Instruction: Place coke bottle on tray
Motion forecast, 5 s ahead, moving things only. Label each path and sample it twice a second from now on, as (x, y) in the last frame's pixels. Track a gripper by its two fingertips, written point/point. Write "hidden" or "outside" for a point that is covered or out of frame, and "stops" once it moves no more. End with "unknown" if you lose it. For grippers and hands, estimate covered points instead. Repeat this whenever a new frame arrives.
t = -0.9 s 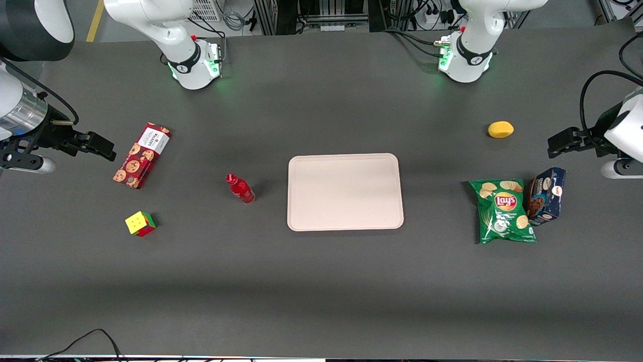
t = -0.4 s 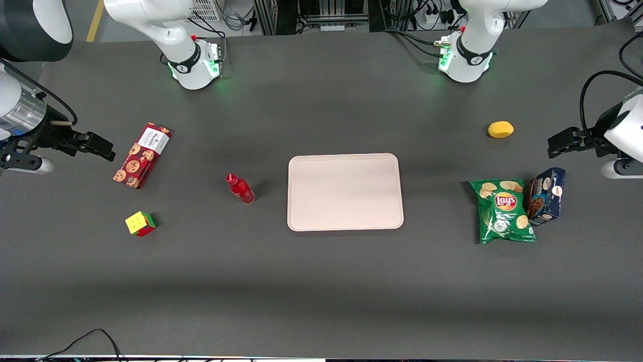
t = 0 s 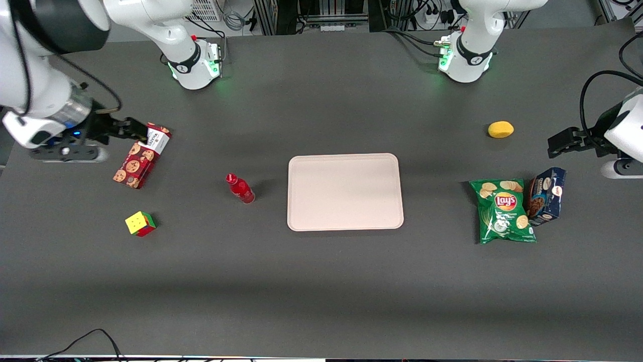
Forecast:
red coke bottle: (240, 188) (240, 188) (240, 188) (240, 188) (240, 188) (240, 188) (240, 188) (240, 188) (240, 188) (245, 178) (251, 167)
gripper: (110, 142)/(146, 142) (169, 135)/(204, 128) (199, 152)/(232, 144) (217, 174)/(246, 168) (219, 181)/(247, 175) (220, 182)/(248, 176) (222, 182)/(246, 177) (229, 182)/(241, 179) (229, 180)/(240, 178) (212, 162)/(225, 159) (239, 152)/(252, 150)

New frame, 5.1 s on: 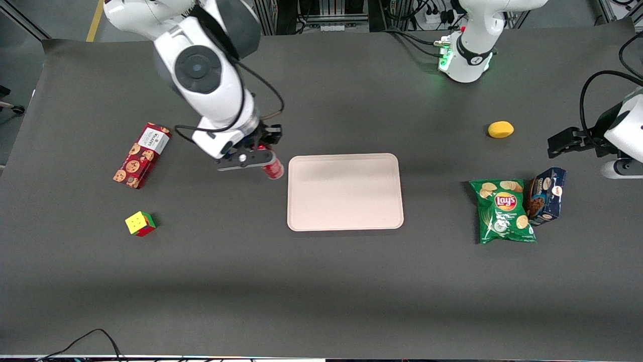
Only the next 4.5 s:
red coke bottle: (269, 163) (299, 176) (302, 188) stops
gripper: (255, 148)/(268, 147) (293, 168)/(305, 166) (293, 178)/(305, 176) (293, 183)/(304, 181) (293, 183)/(304, 181) (286, 186)/(312, 182) (269, 172)/(302, 168) (206, 149)/(243, 147) (142, 142)/(177, 142) (72, 138)/(108, 144)

